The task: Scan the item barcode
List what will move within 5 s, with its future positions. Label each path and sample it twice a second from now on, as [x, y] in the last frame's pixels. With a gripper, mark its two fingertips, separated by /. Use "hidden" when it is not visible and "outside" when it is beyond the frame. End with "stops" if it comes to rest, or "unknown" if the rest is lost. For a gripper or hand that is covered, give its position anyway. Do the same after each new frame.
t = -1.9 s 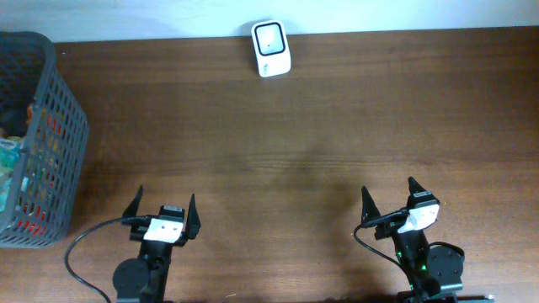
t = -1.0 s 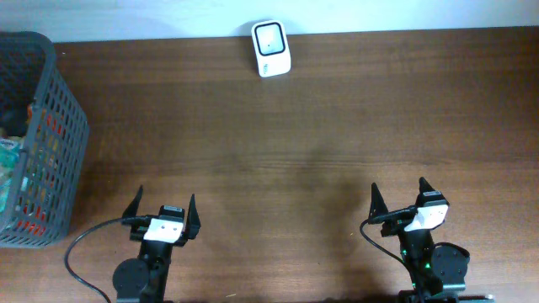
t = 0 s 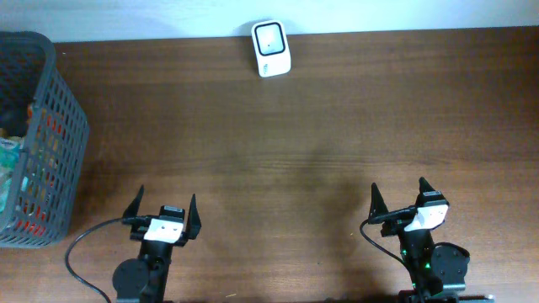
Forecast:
teal wipes pack: [8, 185] [8, 185] [8, 185] [8, 185] [8, 185] [9, 177] [52, 159] [155, 146] [224, 147] [242, 168] [249, 176]
left gripper: [142, 185]/[194, 194] [129, 143]/[185, 150] [165, 86]/[179, 116] outside outside outside outside outside [188, 97]/[189, 121] [83, 40]/[97, 75] outside

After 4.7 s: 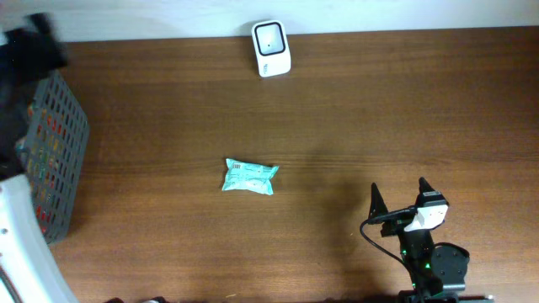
small teal tissue pack: hidden hidden hidden hidden hidden [208, 154] [208, 172] stops
white tube with gold cap: hidden hidden hidden hidden [2, 164] [2, 164] [2, 164] [2, 164] [2, 164] [2, 164] [3, 150]
left gripper: [40, 17]/[61, 57] outside outside outside outside [218, 135]/[213, 157] [226, 137]/[221, 163] outside outside outside outside

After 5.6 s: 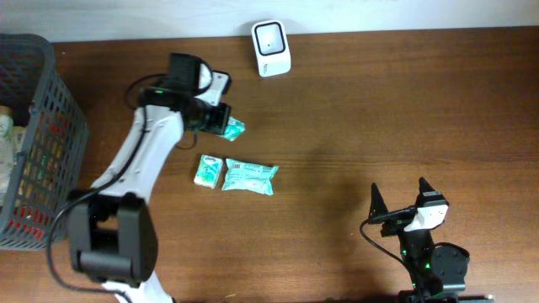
small teal tissue pack: [208, 172] [208, 172] [208, 172] [208, 172] [208, 172] [208, 172] [208, 172] [214, 171] [221, 170] stops
orange spaghetti packet: [39, 175] [39, 175] [39, 175] [39, 175] [35, 170] [13, 136] [113, 101] [170, 122] [188, 150] [200, 167] [200, 167]
left gripper: [229, 116]/[223, 135] [226, 74]/[221, 102] outside outside [11, 146]/[22, 156] [7, 130]/[17, 147] [152, 86]/[148, 106] [161, 74]/[158, 100] [172, 59]/[170, 92] [179, 51]/[177, 88] outside

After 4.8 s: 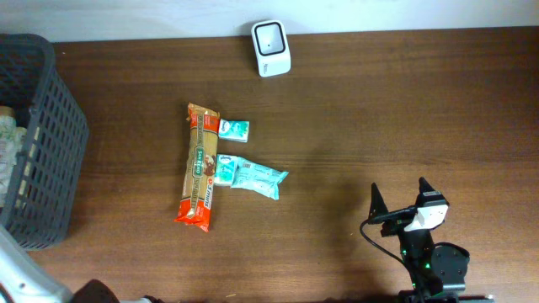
teal wipes pack: [258, 178] [258, 178] [258, 178] [258, 178] [258, 178] [258, 178] [258, 178] [258, 178] [264, 178] [274, 178] [274, 178]
small teal tissue pack: [225, 170] [225, 170] [225, 170] [225, 170] [225, 170] [225, 170] [225, 170] [225, 170] [231, 168] [241, 166] [241, 166]
orange spaghetti packet: [200, 167] [200, 167] [200, 167] [200, 167] [200, 167] [200, 167] [200, 167] [200, 167] [206, 166] [215, 165] [215, 165]
white tube with gold cap: [3, 147] [3, 147] [3, 147] [5, 143] [6, 138] [5, 125] [42, 97] [170, 139] [180, 163] [190, 166] [189, 166]
left gripper: outside outside outside outside outside [5, 128]/[22, 133] outside [172, 132]/[172, 155] [194, 153]/[194, 175] [216, 156]/[214, 179] outside

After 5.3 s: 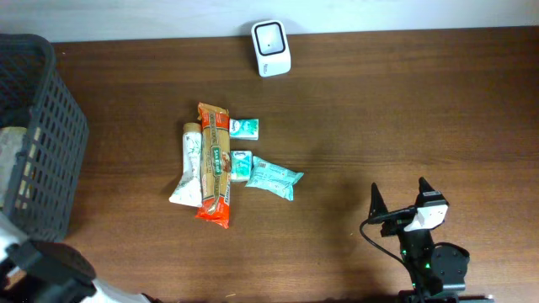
pale yellow pouch: [10, 167] [10, 167] [10, 159] hidden [114, 71] [172, 90] [270, 123] [309, 136] stops
left gripper: outside [4, 141]/[20, 145] [6, 140]/[19, 148] outside [131, 80]/[131, 105] [175, 80]/[174, 106] [247, 79]/[245, 108] [201, 97]/[202, 134] [125, 99]/[128, 141] [95, 88]/[97, 127] [77, 82]/[81, 118]

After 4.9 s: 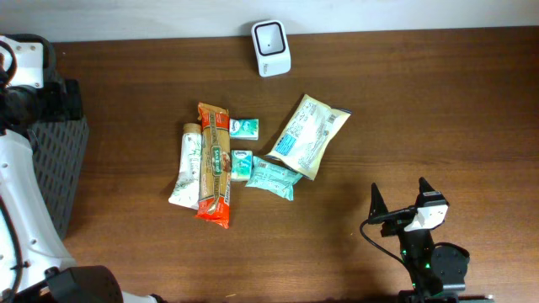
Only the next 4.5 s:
teal wipes pack: [274, 178] [274, 178] [274, 178] [274, 178] [274, 178] [274, 177] [272, 186] [271, 192] stops
pale yellow pouch: [309, 136] [309, 136] [309, 136] [309, 136] [308, 136] [298, 135] [304, 149] [313, 159] [317, 158] [320, 157]
right gripper: [374, 183]/[422, 178] [358, 190]/[404, 171] [345, 167]/[369, 151] [332, 137]/[329, 127] [315, 140]/[307, 130] [308, 140]/[303, 132] [314, 148]/[312, 141] [328, 154]/[325, 148] [339, 157]/[337, 150] [350, 160]/[348, 153]

